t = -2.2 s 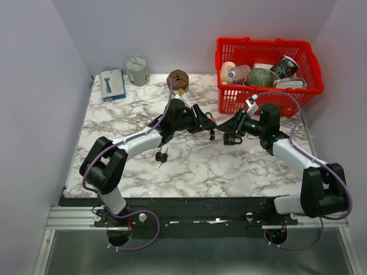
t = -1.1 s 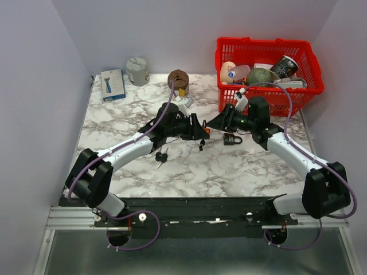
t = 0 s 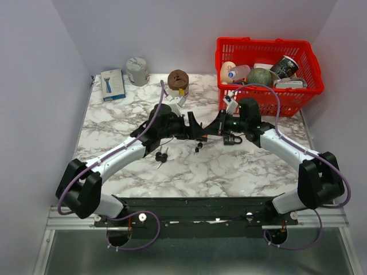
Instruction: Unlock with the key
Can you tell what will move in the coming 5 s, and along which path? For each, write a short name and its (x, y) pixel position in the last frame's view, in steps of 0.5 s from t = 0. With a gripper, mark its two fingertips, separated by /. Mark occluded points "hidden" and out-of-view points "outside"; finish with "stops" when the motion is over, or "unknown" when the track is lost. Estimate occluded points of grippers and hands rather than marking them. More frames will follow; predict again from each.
orange padlock: (202, 135) (204, 138) (204, 140) (202, 140) (198, 138) (198, 137) (201, 135) (205, 133) (210, 132) stops
small black-headed keys: (198, 148) (205, 153) (206, 155) (202, 154) (198, 152) (198, 152) (200, 149) (206, 145) (212, 141) stops
robot's left gripper: (193, 131)/(206, 132) (195, 117)/(201, 120) (199, 123)/(201, 124) (190, 128)/(199, 128) (179, 126)/(192, 125) (177, 129)/(190, 127) (177, 130)/(190, 127) (177, 129)/(190, 127) (176, 129)/(189, 127) (162, 137)/(178, 135) (156, 152)/(172, 150)
robot's right gripper: (204, 132)/(204, 132) (205, 135)/(205, 135) (205, 136)/(205, 136) (203, 136)/(203, 136) (198, 135)/(198, 135) (201, 135)/(201, 135) (203, 133)/(203, 133) (207, 129)/(207, 129) (210, 128)/(221, 129) (214, 129)/(228, 130) (222, 135)/(236, 137)

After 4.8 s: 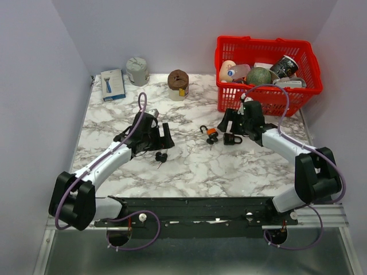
black padlock: (232, 139) (232, 139) (231, 139) (228, 138) (204, 141) (190, 145) stops
large black-headed key bunch: (162, 157) (161, 158) (161, 158) (161, 158) (161, 158) (161, 158) (162, 158) (164, 161) (166, 164) stops
robot's left gripper: (157, 146)/(173, 144) (156, 154)/(173, 152) (157, 152)/(173, 150) (159, 145)/(175, 143) (155, 139)/(170, 134) (152, 146)/(167, 139) (153, 148)/(168, 142) (158, 153)/(173, 148) (159, 156)/(174, 152) (156, 156)/(165, 153) (160, 159)/(170, 156)
robot's right gripper: (219, 127)/(233, 129) (223, 137)/(237, 139) (225, 136)/(235, 137) (224, 139)/(232, 139) (196, 137)/(202, 132) (184, 149)/(191, 142) (187, 140)/(200, 131) (202, 131)/(217, 127) (192, 138)/(204, 134) (191, 142)/(202, 138) (194, 141)/(206, 137)

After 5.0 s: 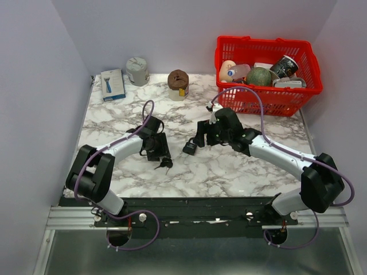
large black-headed key bunch: (166, 164) (166, 164) (167, 164) (166, 161) (175, 150) (177, 147) (178, 146) (176, 143) (175, 141) (184, 139) (213, 123)
robot's left gripper: (160, 159)/(170, 156) (162, 160)/(171, 158) (164, 162)/(168, 161) (164, 158)/(168, 157) (172, 146)/(176, 144) (175, 142)/(178, 139) (176, 143)/(179, 139) (175, 141)/(177, 137) (173, 139)/(176, 137) (170, 140)/(182, 129) (171, 140)/(188, 137)
robot's right gripper: (194, 141)/(206, 137) (196, 142)/(208, 138) (198, 143)/(210, 140) (195, 144)/(207, 141) (182, 146)/(190, 142) (178, 149)/(184, 145) (176, 145)/(182, 142) (174, 142)/(178, 141) (175, 141)/(175, 141) (178, 139)/(178, 139) (211, 124)/(211, 124)

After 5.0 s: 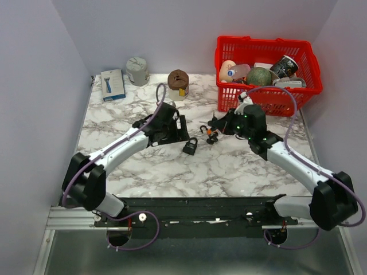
black padlock: (190, 147) (190, 147) (190, 147) (190, 147) (189, 148) (189, 130) (190, 123) stops
large black-headed key bunch: (213, 123) (230, 127) (232, 131) (232, 131) (230, 131) (211, 137) (202, 144) (202, 144) (201, 142) stops
robot's left gripper: (172, 141)/(189, 139) (177, 146)/(194, 148) (181, 147)/(197, 149) (184, 146)/(197, 148) (186, 147)/(196, 148) (187, 130)/(194, 123) (192, 124)/(195, 115) stops
robot's right gripper: (214, 123)/(214, 123) (236, 127)/(236, 127) (234, 131)/(234, 131) (234, 131)/(234, 131) (232, 131)/(232, 131) (214, 135)/(214, 135) (201, 145)/(201, 145) (203, 143)/(203, 143) (203, 140)/(203, 140) stops

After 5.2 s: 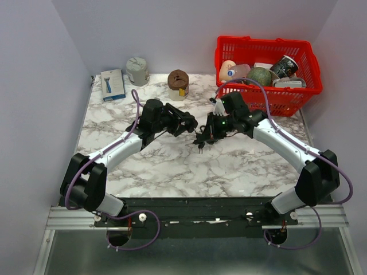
black padlock: (189, 123) (189, 122) (188, 120) (188, 119) (187, 118) (188, 118) (190, 118) (190, 121) (188, 126) (181, 132) (172, 133)
large black-headed key bunch: (198, 142) (198, 140) (197, 138) (198, 137) (198, 136) (199, 134) (202, 133) (201, 136) (199, 141) (192, 147) (194, 145)
robot's left gripper: (189, 125)/(193, 116) (189, 125)/(193, 116) (188, 122)/(192, 113) (187, 121)/(192, 113) (186, 120)/(191, 112) (186, 120)/(191, 111) (188, 120)/(192, 112) (189, 121)/(194, 113) (187, 127)/(193, 120) (179, 133)/(186, 126) (167, 128)/(175, 121)
robot's right gripper: (200, 140)/(200, 140) (200, 138)/(200, 138) (199, 135)/(199, 135) (199, 135)/(199, 135) (198, 133)/(198, 133) (200, 131)/(200, 131) (202, 131)/(202, 131) (203, 132)/(203, 132) (201, 139)/(201, 139) (193, 145)/(193, 145) (193, 151)/(193, 151)

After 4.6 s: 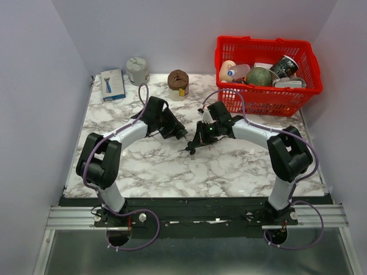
black padlock: (179, 132) (170, 133) (164, 136) (164, 137) (164, 137) (178, 126) (185, 124) (187, 126) stops
large black-headed key bunch: (190, 148) (195, 145) (200, 141) (201, 139) (202, 139) (200, 142) (198, 144) stops
robot's left gripper: (176, 133)/(183, 126) (167, 127)/(175, 121) (159, 137)/(169, 135) (156, 140)/(170, 140) (158, 141)/(169, 141) (177, 135)/(187, 129) (185, 130)/(192, 121) (187, 130)/(194, 122) stops
robot's right gripper: (191, 147)/(191, 147) (194, 151)/(194, 151) (201, 139)/(201, 139) (202, 139)/(202, 139) (203, 138)/(203, 138) (202, 138)/(202, 138) (199, 143)/(199, 143) stops

